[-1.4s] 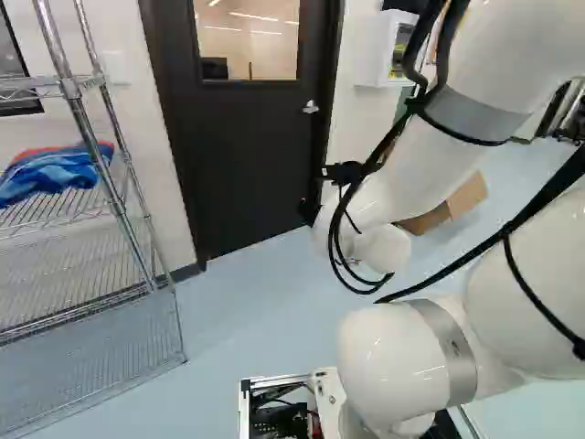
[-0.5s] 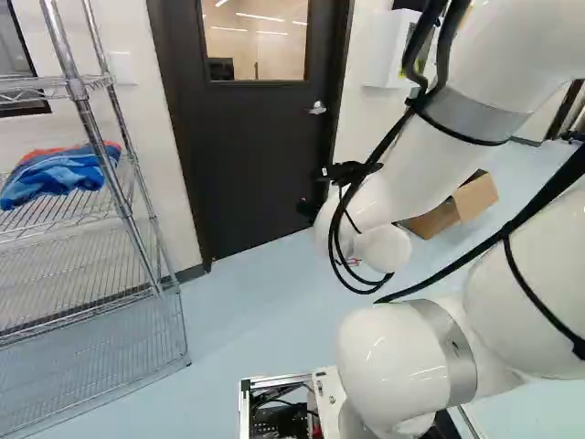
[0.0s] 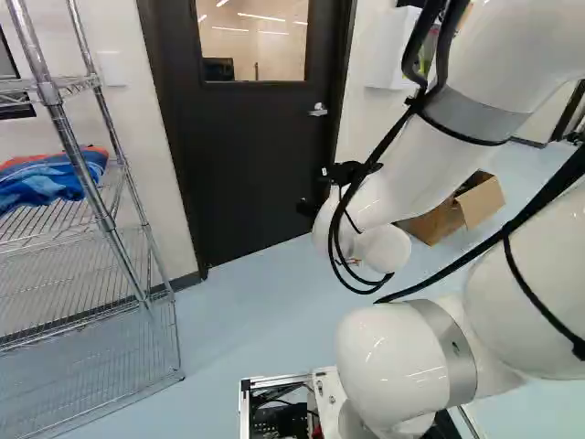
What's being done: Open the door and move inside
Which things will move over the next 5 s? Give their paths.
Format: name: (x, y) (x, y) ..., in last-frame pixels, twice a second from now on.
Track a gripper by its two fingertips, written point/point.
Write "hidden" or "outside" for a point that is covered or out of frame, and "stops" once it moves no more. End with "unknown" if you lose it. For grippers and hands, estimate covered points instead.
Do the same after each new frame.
black door with window: (252, 123) (245, 126) (238, 130) (239, 134) (252, 136) (264, 139) (260, 144) (251, 148) stops
robot's right gripper: (303, 199)/(342, 197) (303, 199)/(342, 197) (303, 199)/(342, 197) (303, 199)/(342, 197) (303, 199)/(342, 197) (303, 199)/(342, 197) (303, 199)/(342, 197) (303, 199)/(342, 197) (303, 199)/(342, 197) (303, 193)/(343, 191) (304, 179)/(344, 178)

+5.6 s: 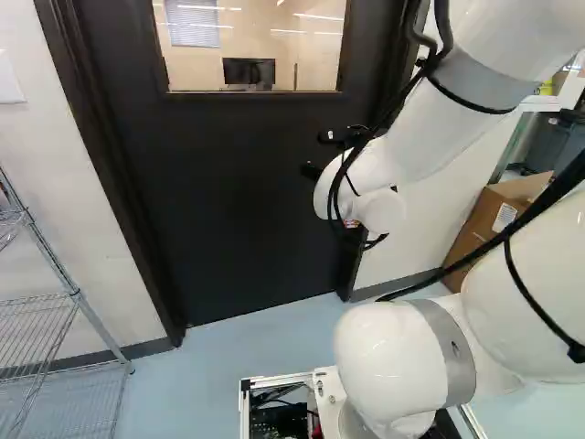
robot's right gripper: (308, 162)/(347, 162) (309, 149)/(348, 149) (308, 135)/(347, 136) (306, 130)/(344, 131) (305, 134)/(342, 134) (304, 143)/(339, 144) (303, 153)/(338, 153) (304, 157)/(339, 157) (312, 160)/(348, 160) (315, 153)/(352, 154) (316, 143)/(354, 144)

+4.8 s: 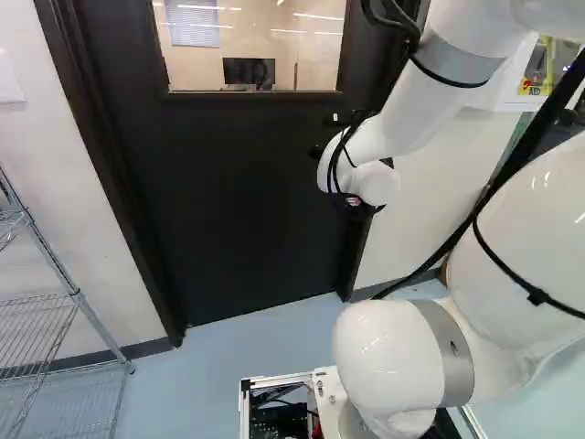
robot's right gripper: (316, 147)/(354, 148) (316, 136)/(355, 137) (316, 130)/(354, 131) (316, 128)/(352, 129) (315, 138)/(350, 139) (314, 147)/(348, 148) (313, 156)/(347, 157) (318, 156)/(351, 159) (325, 154)/(358, 162) (319, 152)/(351, 159) (312, 149)/(343, 155)

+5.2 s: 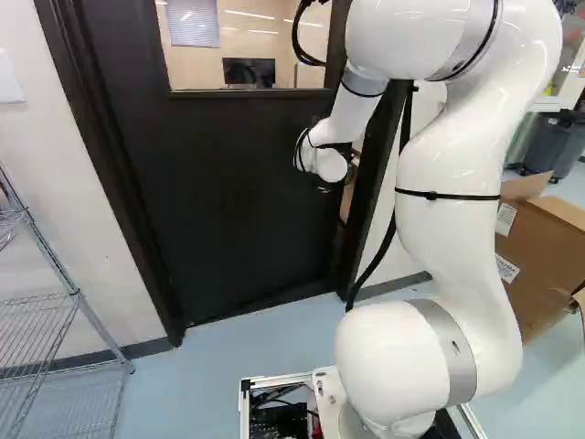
black door with window: (240, 145) (237, 144) (233, 142) (229, 140) (227, 140) (227, 140) (226, 140) (221, 138) (210, 135) (203, 134) (196, 133)
robot's right gripper: (309, 148)/(339, 154) (303, 145)/(332, 152) (295, 142)/(324, 149) (288, 140)/(316, 146) (285, 142)/(313, 146) (269, 150)/(298, 149) (250, 159)/(278, 153) (239, 157)/(267, 151) (231, 155)/(258, 148) (234, 156)/(261, 149) (242, 159)/(270, 152)

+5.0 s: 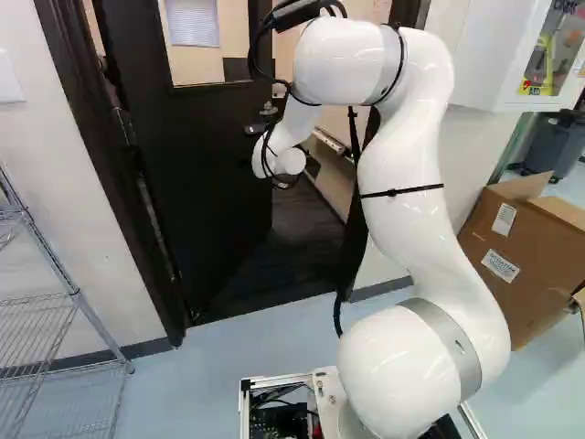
black door with window: (196, 133) (195, 133) (195, 133) (195, 133) (195, 133) (195, 133) (195, 133) (195, 133) (198, 133) (228, 132) (267, 132)
robot's right gripper: (242, 159)/(270, 152) (252, 162)/(280, 155) (262, 165)/(292, 159) (273, 168)/(304, 163) (285, 171)/(318, 168) (299, 175)/(333, 174) (311, 179)/(347, 179) stops

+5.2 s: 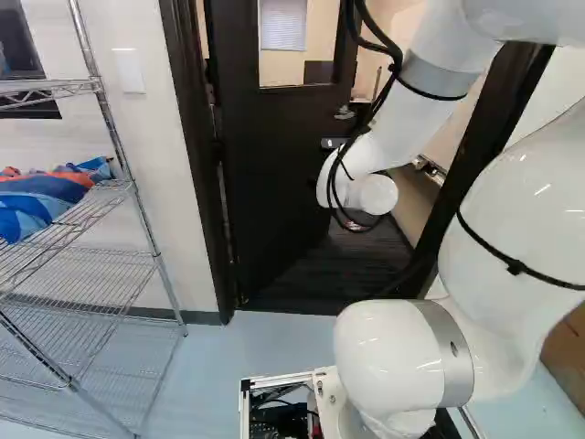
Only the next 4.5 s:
black door with window: (282, 133) (283, 134) (285, 138) (289, 144) (293, 149) (299, 155) (303, 160) (306, 162) (300, 160) (295, 159)
robot's right gripper: (314, 180)/(350, 180) (314, 180)/(350, 180) (314, 180)/(350, 180) (314, 180)/(350, 180) (314, 180)/(350, 180) (314, 180)/(350, 180) (314, 180)/(350, 180) (314, 180)/(350, 180) (314, 177)/(350, 180) (305, 172)/(340, 175)

